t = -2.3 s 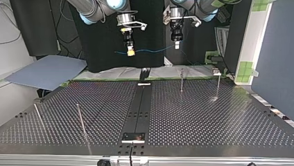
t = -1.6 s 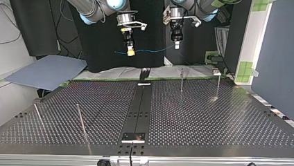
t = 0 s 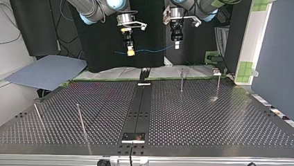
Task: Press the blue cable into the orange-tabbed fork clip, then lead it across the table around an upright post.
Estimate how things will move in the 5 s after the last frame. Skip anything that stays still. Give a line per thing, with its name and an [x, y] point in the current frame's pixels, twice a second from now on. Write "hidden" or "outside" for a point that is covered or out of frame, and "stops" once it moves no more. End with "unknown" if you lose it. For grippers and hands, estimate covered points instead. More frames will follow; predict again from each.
robot's right gripper: [131, 53] [131, 53] [131, 53] [131, 53] [131, 53] [131, 53] [131, 53] [134, 51] [137, 45] stops

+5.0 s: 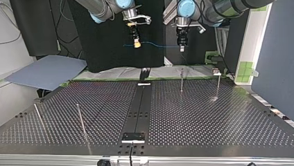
blue cable: [174, 47] [171, 56] [175, 60] [175, 62] [176, 64] [176, 66] [177, 66] [177, 67] [177, 67] [177, 68] [176, 69]
robot's left gripper: [182, 51] [185, 59] [187, 61] [193, 61] [196, 64] [195, 68] [196, 71] [196, 71] [196, 69] [197, 73] [195, 73]
robot's right gripper: [137, 44] [131, 55] [136, 58] [138, 59] [138, 61] [139, 68] [140, 71] stops

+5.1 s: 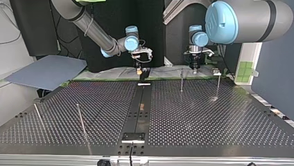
blue cable: [176, 70] [175, 71] [174, 73] stops
robot's left gripper: [195, 73] [194, 77] [194, 81] [193, 83] [195, 79] [191, 73] [188, 67] [187, 68] [187, 66] [185, 65] [184, 62]
robot's right gripper: [139, 71] [139, 73] [136, 77] stops

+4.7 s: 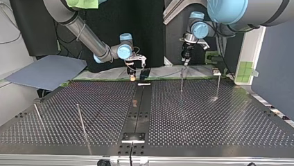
robot's left gripper: [185, 63] [184, 64] [183, 65] [183, 65] [178, 64] [171, 68] [169, 72] [173, 76] [173, 79] [173, 78] [171, 82]

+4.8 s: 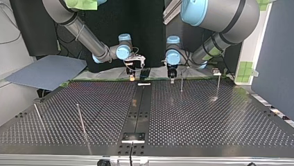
blue cable: [170, 78] [170, 79] [169, 79] [168, 79] [167, 79] [166, 85] [165, 96] [163, 112] [152, 123] [132, 125] [120, 124]
robot's left gripper: [172, 80] [172, 81] [172, 82] [170, 81] [167, 79] [167, 86] [167, 99] [169, 115] [168, 132] [146, 128] [130, 121]
robot's right gripper: [133, 77] [133, 77] [132, 78] [131, 79] [130, 83] [129, 92] [125, 103] [114, 117] [88, 131] [45, 137] [11, 136]

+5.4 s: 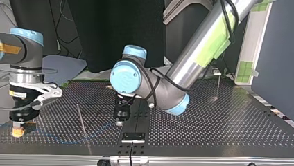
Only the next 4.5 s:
blue cable: [110, 124] [111, 123] [111, 122] [112, 120] [114, 112] [117, 107] [119, 106] [118, 107] [116, 108] [115, 108]
robot's left gripper: [119, 124] [110, 118] [103, 122] [97, 133] [101, 121] [104, 112] [107, 114] [108, 114] stops
robot's right gripper: [24, 129] [30, 124] [29, 123] [37, 112] [44, 108] [60, 101] [73, 89] [70, 85] [66, 79] [71, 73]

